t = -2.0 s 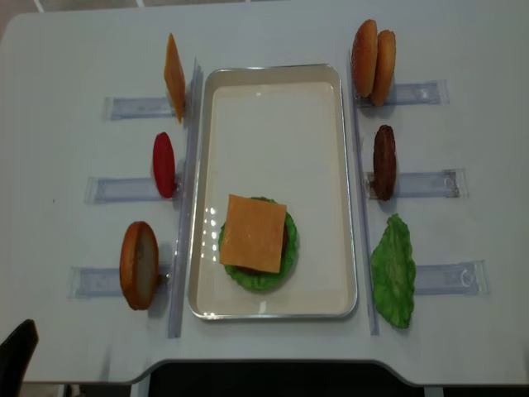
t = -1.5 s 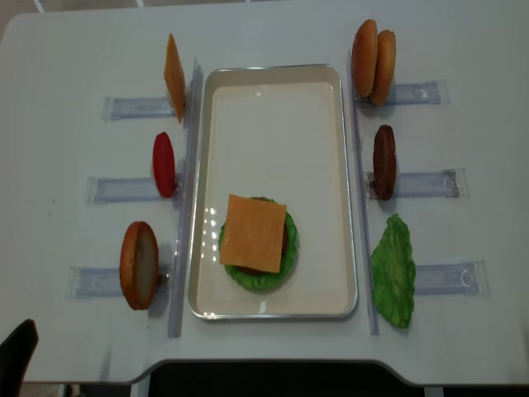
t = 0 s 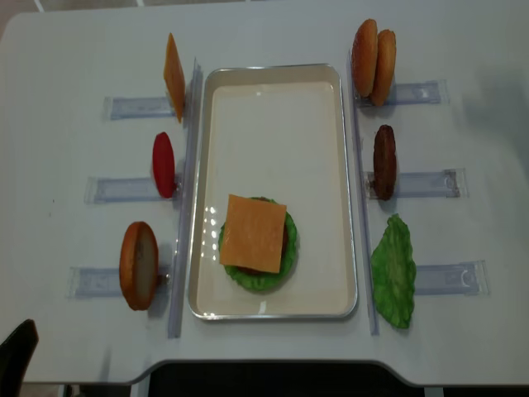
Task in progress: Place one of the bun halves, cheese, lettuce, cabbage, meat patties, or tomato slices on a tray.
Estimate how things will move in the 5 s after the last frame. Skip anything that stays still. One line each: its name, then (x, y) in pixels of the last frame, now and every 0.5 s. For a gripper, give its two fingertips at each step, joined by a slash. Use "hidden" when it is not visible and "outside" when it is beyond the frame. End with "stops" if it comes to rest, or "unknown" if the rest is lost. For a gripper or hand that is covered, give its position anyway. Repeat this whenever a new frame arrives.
sesame top bun half: (365, 58) (365, 58) (365, 58) (365, 58) (365, 58) (365, 58) (364, 58) (362, 58) (359, 30) (354, 5) (361, 40)
right gripper: outside outside outside outside (343, 36)/(384, 36) (340, 43)/(382, 43) (340, 52)/(378, 51) (354, 53)/(374, 50) (351, 23)/(372, 21) outside (355, 51)/(386, 51)

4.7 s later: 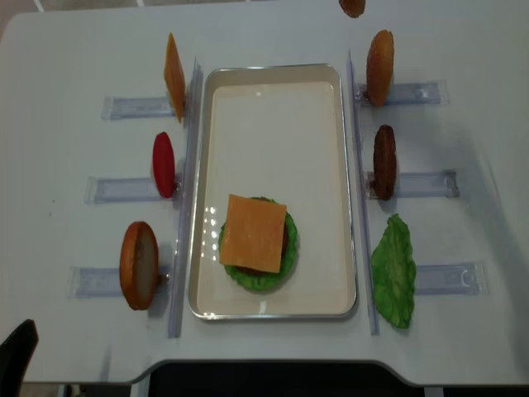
sesame top bun half: (353, 0) (363, 62) (303, 128) (250, 180) (234, 199) (238, 206) (241, 213) (245, 219) (241, 224) (240, 233) (244, 233)
right gripper: outside (353, 54)/(384, 54) (299, 122)/(326, 127) (246, 176)/(272, 180) (229, 196)/(256, 200) (233, 202)/(259, 206) (237, 208)/(262, 212) (241, 214)/(265, 218) (239, 219)/(264, 223) (240, 230)/(268, 235) (250, 214)/(279, 222)

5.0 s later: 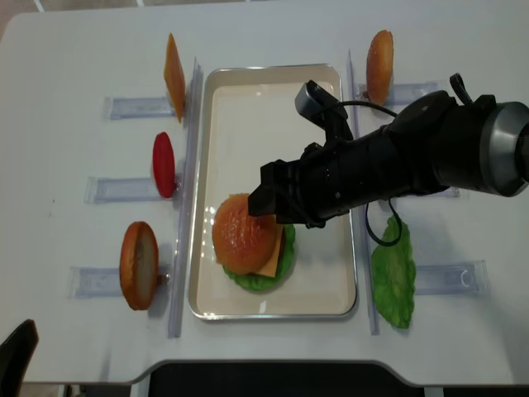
right gripper: (250, 214)/(279, 222) (263, 202)/(299, 211) (274, 155)/(317, 161) (351, 89)/(404, 81) (460, 44)/(516, 44) outside outside outside outside outside outside

